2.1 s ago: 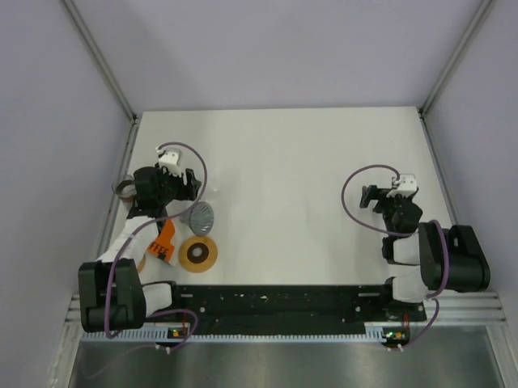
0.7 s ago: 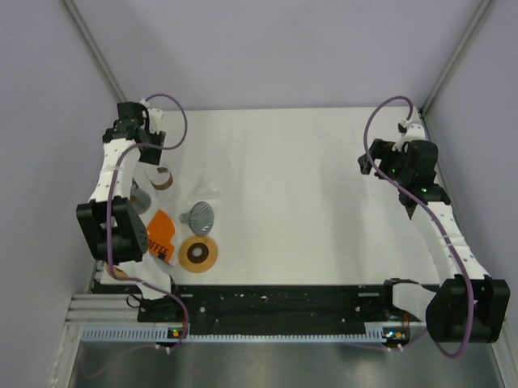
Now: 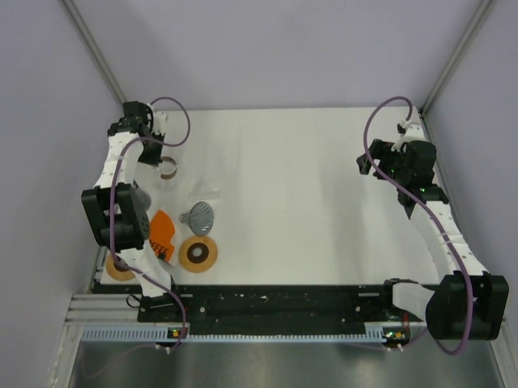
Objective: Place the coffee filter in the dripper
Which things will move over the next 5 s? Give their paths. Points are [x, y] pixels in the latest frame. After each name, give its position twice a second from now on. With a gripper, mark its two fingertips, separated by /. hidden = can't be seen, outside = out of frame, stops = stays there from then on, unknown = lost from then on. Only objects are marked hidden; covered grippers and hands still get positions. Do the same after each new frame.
glass carafe with brown band: [168, 171] [223, 159] [290, 193] [296, 200] stops
wooden ring holder: [197, 254] [197, 254] [197, 254] [197, 254] [197, 254] [197, 254] [197, 254] [199, 252] [201, 249] [213, 239] [232, 222]
robot's left gripper: [157, 165]/[157, 165] [220, 138]/[220, 138] [285, 186]/[285, 186] [289, 190]/[289, 190] [283, 181]/[293, 189] [202, 198]/[213, 209] [190, 237]/[197, 245] [194, 242]/[198, 248] [194, 246]/[194, 246] [210, 226]/[210, 226] [234, 209]/[234, 209]
robot's right gripper: [358, 159]/[381, 162] [357, 160]/[379, 163] [358, 160]/[381, 163] [358, 160]/[381, 163] [358, 160]/[381, 163] [357, 161]/[380, 164] [356, 161]/[379, 164] [356, 162]/[379, 164] [356, 163]/[379, 165] [298, 175]/[319, 167] [278, 208]/[279, 176]

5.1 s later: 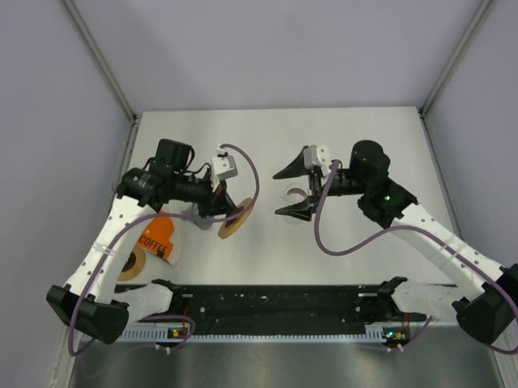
wooden ring holder: [236, 218] [237, 224] [252, 203] [269, 191] [283, 191] [295, 191] stops
grey ribbed dripper: [200, 214] [197, 221] [199, 218] [200, 216] [199, 217] [199, 218] [198, 219] [200, 215] [200, 214] [196, 222] [193, 227]
robot's left gripper: [237, 210]/[237, 210] [243, 217]/[243, 217] [236, 196]/[245, 211] [213, 149]/[232, 157] [215, 157]/[233, 165] [215, 159]/[233, 166] [215, 158]/[232, 167] [198, 171]/[218, 181] [199, 174]/[215, 181] [197, 183]/[203, 187] [200, 183]/[200, 183]
robot's right gripper: [274, 211]/[273, 178] [254, 220]/[250, 207] [259, 206]/[258, 205] [302, 176]/[303, 176] [309, 183]/[310, 184] [309, 187]/[310, 188] [311, 184]/[317, 187] [327, 170]/[340, 172] [338, 171]/[355, 172] stops

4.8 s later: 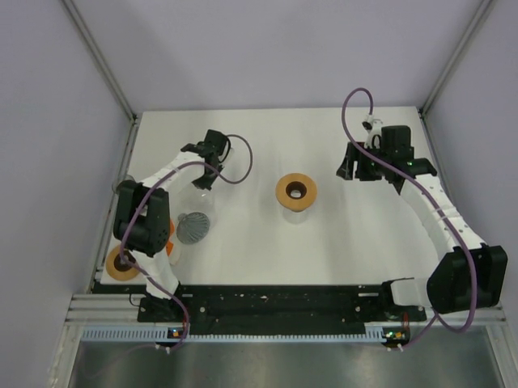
clear glass dripper: [202, 196] [223, 169] [241, 166] [244, 168] [282, 171] [298, 180] [297, 182] stops
grey ribbed dripper: [193, 227] [193, 227] [201, 215] [203, 206] [200, 214] [194, 225] [190, 229] [193, 226] [200, 218] stops
robot's left gripper: [198, 187]/[198, 187] [212, 159]/[212, 159] [235, 152]/[235, 152] [235, 157]/[235, 157] [233, 151]/[248, 155] [258, 160]/[272, 164] [269, 169]/[281, 172] [277, 172]/[287, 175] [286, 178]/[287, 178] stops
robot's right gripper: [339, 172]/[356, 172] [326, 173]/[344, 170] [257, 150]/[273, 140] [249, 160]/[250, 159] [291, 159]/[293, 159] [305, 171]/[306, 171] [303, 172]/[304, 171] stops

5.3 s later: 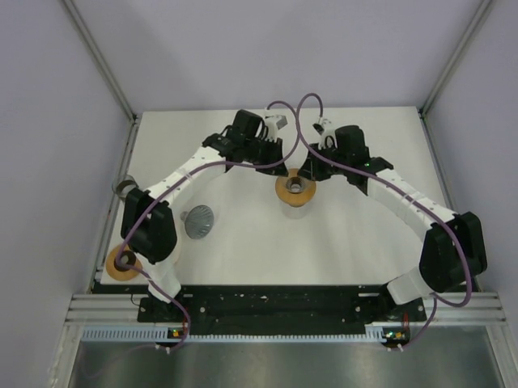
grey ribbed dripper: [197, 221] [192, 228] [197, 222] [201, 213] [203, 207] [203, 208] [203, 207] [202, 207] [200, 210] [196, 215] [195, 217]
orange coffee filter pack: [159, 238] [159, 238] [159, 238] [159, 238] [161, 239] [164, 238] [164, 234] [174, 215] [192, 180] [219, 191] [234, 198]
white paper coffee filter: hidden hidden hidden hidden hidden hidden hidden hidden [195, 177] [220, 189] [235, 197]
robot's left gripper: [286, 175]/[288, 175] [282, 176]/[289, 179] [263, 169]/[279, 180] [182, 179]/[204, 187] [153, 221]/[177, 232] [150, 221]/[167, 232] [158, 224]/[158, 224] [159, 200]/[159, 200] [181, 171]/[181, 171] [223, 182]/[223, 182] [233, 186]/[233, 186]
robot's right gripper: [298, 174]/[301, 173] [296, 179]/[304, 176] [295, 171]/[313, 164] [297, 171]/[316, 163] [302, 174]/[322, 165] [303, 172]/[324, 163] [303, 173]/[323, 163] [302, 174]/[321, 163] [285, 166]/[297, 145] [252, 163]/[254, 148] [254, 179]/[254, 170]

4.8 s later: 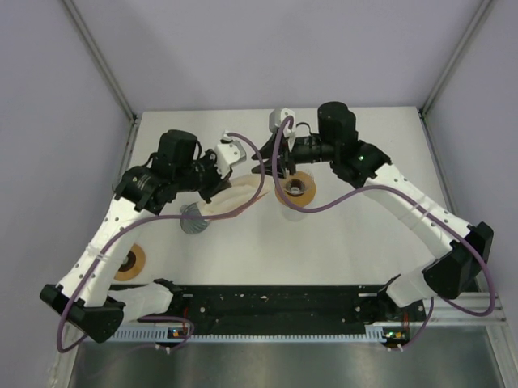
grey ribbed dripper: [194, 218] [195, 217] [198, 212] [200, 208] [200, 208] [197, 213] [196, 217] [195, 217] [196, 216] [199, 212] [200, 208]
orange coffee filter pack: [233, 198] [235, 199] [236, 200] [232, 201] [236, 202] [241, 205] stops
white paper coffee filter: [235, 196] [236, 197] [238, 198] [234, 200] [237, 201] [243, 204] stops
robot's left gripper: [230, 185]/[230, 185] [235, 186]/[235, 186] [237, 187]/[237, 187] [237, 187]/[237, 187] [240, 189]/[240, 189] [244, 194]/[244, 194] stops
robot's right gripper: [251, 170]/[252, 159] [255, 183]/[255, 176] [256, 187]/[256, 181] [251, 199]/[250, 187] [257, 200]/[256, 183] [259, 196]/[259, 184] [257, 199]/[256, 190] [265, 192]/[266, 179] [261, 194]/[261, 186] [257, 197]/[257, 189] [256, 199]/[255, 193]

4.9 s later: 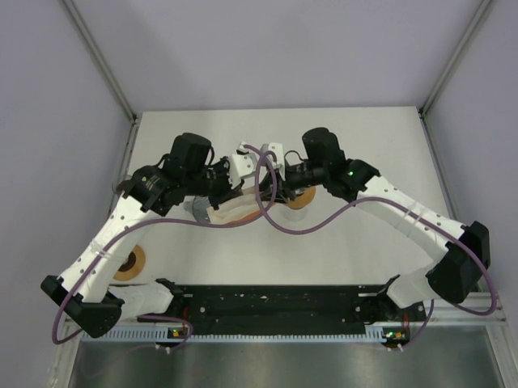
orange coffee filter pack: [242, 207] [243, 208] [238, 194] [234, 168] [235, 154] [248, 164] [244, 165] [244, 175] stops
white paper coffee filter: [244, 205] [244, 206] [259, 184] [281, 152] [295, 134] [292, 138] [286, 144] [286, 148] [289, 152] [292, 158] [295, 161]
robot's left gripper: [242, 194]/[242, 194] [242, 194]/[242, 194] [241, 188]/[241, 188] [231, 166]/[231, 166] [227, 154]/[227, 154] [231, 156]/[231, 156] [233, 163]/[233, 163] [231, 167]/[238, 168] [222, 154]/[236, 155] [238, 140]/[256, 148] [252, 155]/[270, 162]
robot's right gripper: [256, 199]/[256, 191] [257, 194]/[257, 194] [270, 177]/[270, 176] [292, 149]/[292, 148] [311, 137]/[311, 136] [308, 141]/[308, 141] [301, 148]/[302, 147] [301, 150]/[301, 150] [305, 156]/[306, 155] [303, 158]/[303, 158] [306, 167]/[306, 167]

